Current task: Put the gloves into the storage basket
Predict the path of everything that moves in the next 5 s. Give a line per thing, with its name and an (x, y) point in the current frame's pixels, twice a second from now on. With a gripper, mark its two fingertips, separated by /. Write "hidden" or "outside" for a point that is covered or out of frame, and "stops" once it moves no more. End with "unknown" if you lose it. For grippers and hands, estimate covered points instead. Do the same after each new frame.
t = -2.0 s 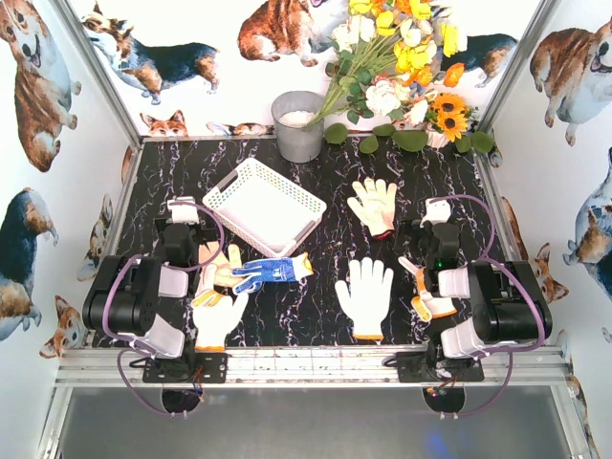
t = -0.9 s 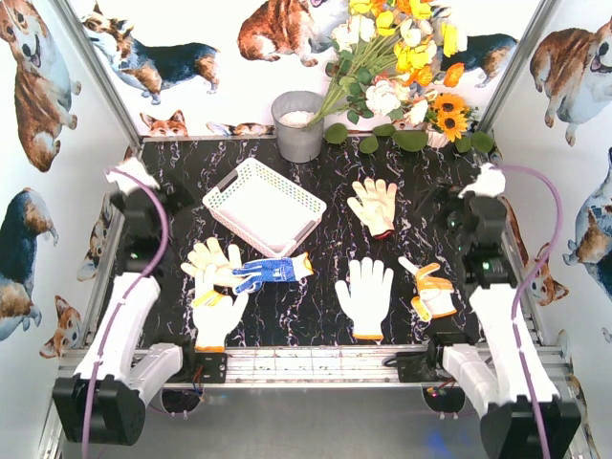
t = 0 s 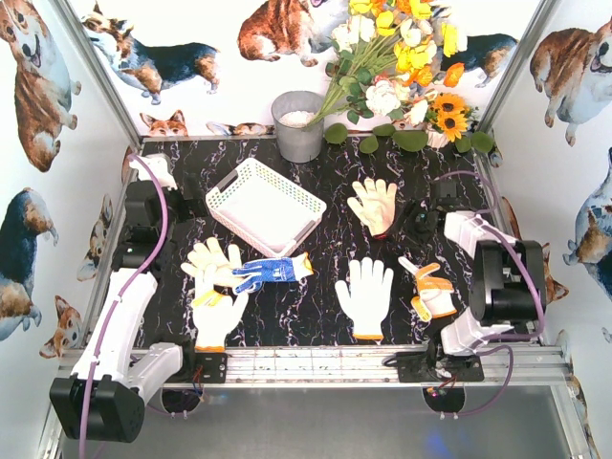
cream glove with red cuff: (374, 207) (375, 209) (377, 211) (376, 218) (356, 244) (321, 267) (305, 299) (303, 308) (305, 317) stops
robot's left gripper: (169, 198)/(204, 193) (169, 198)/(204, 193) (169, 198)/(204, 193) (180, 201)/(213, 198) (204, 198)/(234, 200) (222, 201)/(251, 207) (228, 206)/(257, 213) (249, 223)/(275, 232) (290, 290)/(304, 294) (297, 314)/(301, 314) (295, 320)/(296, 320)
robot's right gripper: (387, 232)/(399, 241) (385, 224)/(394, 232) (386, 226)/(386, 227) (386, 212)/(386, 213) (361, 231)/(361, 232) (323, 259)/(323, 259) (310, 310)/(310, 310) (319, 324)/(319, 324) (324, 327)/(332, 330) (323, 315)/(329, 317) (319, 321)/(323, 322)

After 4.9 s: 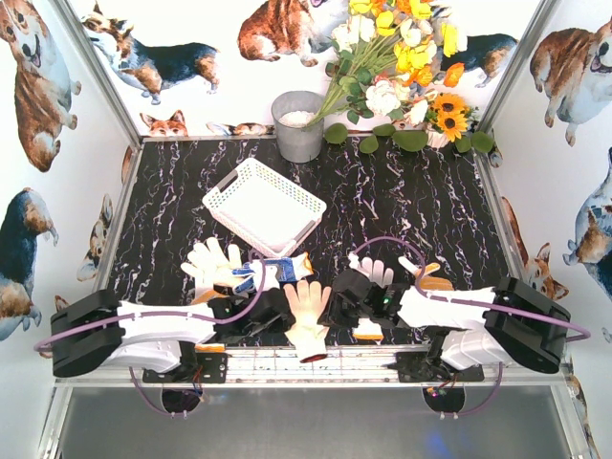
cream glove with red cuff: (307, 319) (325, 312) (340, 303) (335, 299) (324, 300) (316, 302) (328, 298) (344, 293) (341, 291) (338, 291) (336, 291)
white glove with orange cuff and blue palm: (365, 297) (367, 297) (369, 297) (369, 297) (369, 297) (368, 297) (369, 297) (380, 297) stops
robot's left gripper: (294, 320)/(295, 320) (314, 311)/(315, 311) (326, 297)/(327, 297) (321, 292)/(322, 292) (310, 294)/(311, 294) (302, 295)/(303, 295) (323, 295)/(324, 295) (343, 291)/(344, 291) (326, 287)/(327, 287) (322, 287)/(326, 287) (315, 266)/(339, 269)
robot's right gripper: (319, 321)/(323, 322) (336, 314)/(340, 315) (360, 306)/(365, 308) (352, 304)/(358, 306) (340, 304)/(346, 306) (333, 298)/(334, 298) (345, 288)/(345, 288) (367, 281)/(367, 281) (353, 282)/(353, 282) (352, 281)/(353, 281) (350, 264)/(361, 267)

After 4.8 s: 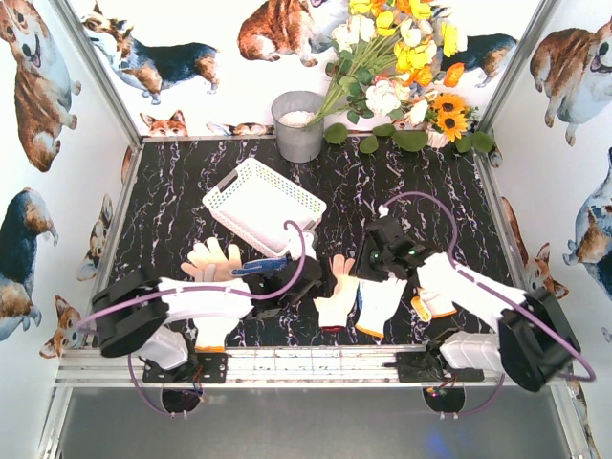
cream glove with red cuff: (213, 270) (213, 270) (213, 270) (213, 270) (214, 269) (215, 269) (218, 266) (218, 245) (225, 217) (279, 221) (310, 244)
robot's left gripper: (320, 278)/(335, 279) (281, 253)/(313, 252) (218, 256)/(245, 247) (216, 265)/(233, 256) (218, 278)/(227, 270) (223, 277)/(229, 270) (225, 271)/(225, 271) (213, 239)/(213, 239) (213, 214)/(213, 214) (268, 212)/(268, 212) (307, 236)/(307, 236)
robot's right gripper: (350, 273)/(357, 274) (358, 259)/(378, 263) (363, 261)/(391, 266) (364, 269)/(390, 274) (362, 273)/(388, 278) (361, 276)/(386, 281) (360, 279)/(385, 284) (358, 279)/(383, 284) (346, 271)/(366, 279) (336, 258)/(345, 270) (334, 244)/(337, 255)

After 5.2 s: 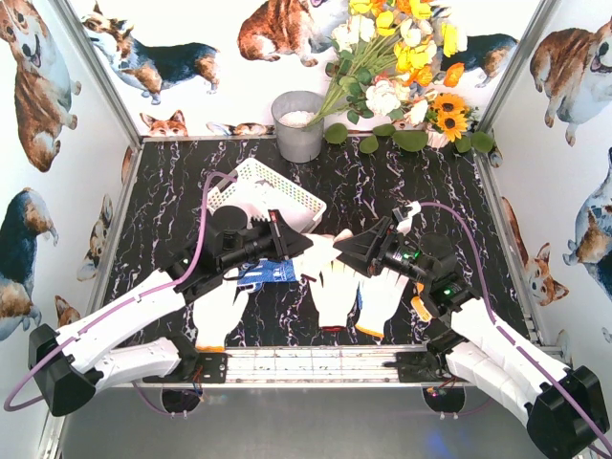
cream glove with red cuff: (319, 254) (321, 254) (347, 265) (352, 267) (352, 268) (351, 268) (337, 263) (319, 250) (321, 246) (324, 240) (321, 236)
white glove with orange cuff and blue palm: (380, 296) (380, 296) (380, 296) (380, 296) (380, 296) (380, 296) (380, 296) (380, 296) (380, 296) (380, 296) (392, 292)
robot's left gripper: (313, 242)/(313, 242) (312, 244)/(312, 244) (289, 246)/(312, 248) (306, 255)/(335, 270) (325, 263)/(357, 281) (329, 261)/(349, 271) (330, 258)/(330, 258) (310, 252)/(310, 252) (311, 246)/(311, 246) (314, 242)/(314, 242) (311, 238)/(311, 238)
robot's right gripper: (335, 244)/(337, 254) (337, 249)/(337, 249) (340, 249)/(340, 249) (348, 254)/(348, 254) (353, 250)/(353, 250) (352, 248)/(352, 248) (356, 242)/(359, 246) (366, 258)/(378, 266) (367, 288)/(373, 291) (368, 294)/(373, 298) (392, 291)/(397, 295)

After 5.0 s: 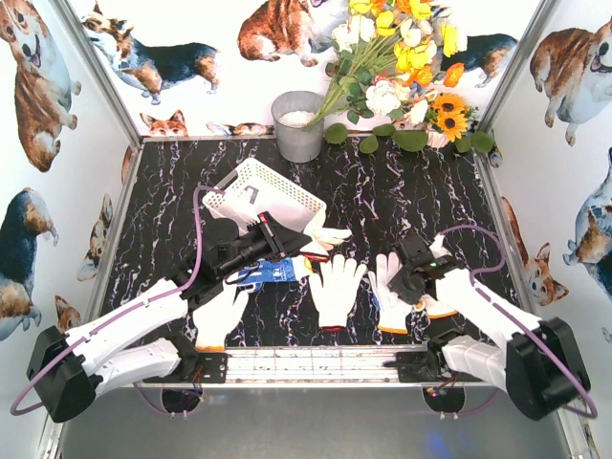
cream glove with red cuff: (320, 236) (317, 228) (318, 226) (318, 226) (317, 248) (331, 252) (343, 225) (345, 239) (341, 255) (334, 262) (338, 270)
robot's left gripper: (311, 238)/(311, 238) (307, 231)/(307, 231) (308, 228)/(308, 228) (309, 227)/(309, 227) (306, 241)/(306, 241) (321, 246)/(321, 246) (338, 213)/(338, 213) (340, 240)/(340, 240) (330, 258)/(330, 258) (324, 269)/(324, 269) (328, 285)/(328, 285)
robot's right gripper: (393, 290)/(399, 295) (361, 254)/(374, 269) (330, 231)/(333, 249) (318, 235)/(318, 242) (321, 247)/(321, 247) (340, 248)/(340, 248) (352, 222)/(352, 222) (355, 249)/(355, 249) (349, 266)/(349, 266) (342, 274)/(342, 274) (349, 289)/(349, 289)

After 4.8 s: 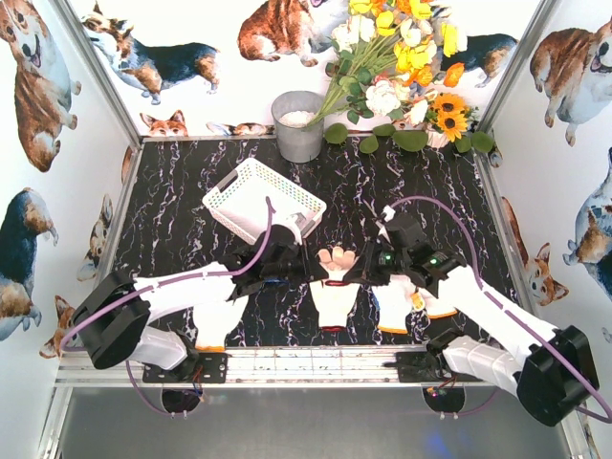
cream glove with red cuff: (337, 266) (339, 277) (337, 290) (337, 294) stops
robot's left gripper: (328, 275)/(328, 275) (329, 296)/(329, 296) (323, 315)/(324, 315) (311, 315)/(321, 313) (314, 324)/(326, 321) (317, 324)/(328, 322) (322, 325)/(329, 323) (323, 326)/(330, 324) stops
robot's right gripper: (346, 278)/(346, 278) (348, 298)/(348, 298) (342, 316)/(342, 316) (342, 314)/(356, 320) (348, 315)/(354, 318) (348, 319)/(350, 320) (346, 323)/(347, 324) (345, 327)/(345, 327) (345, 327)/(346, 327) (342, 314)/(356, 321) (341, 322)/(347, 327)

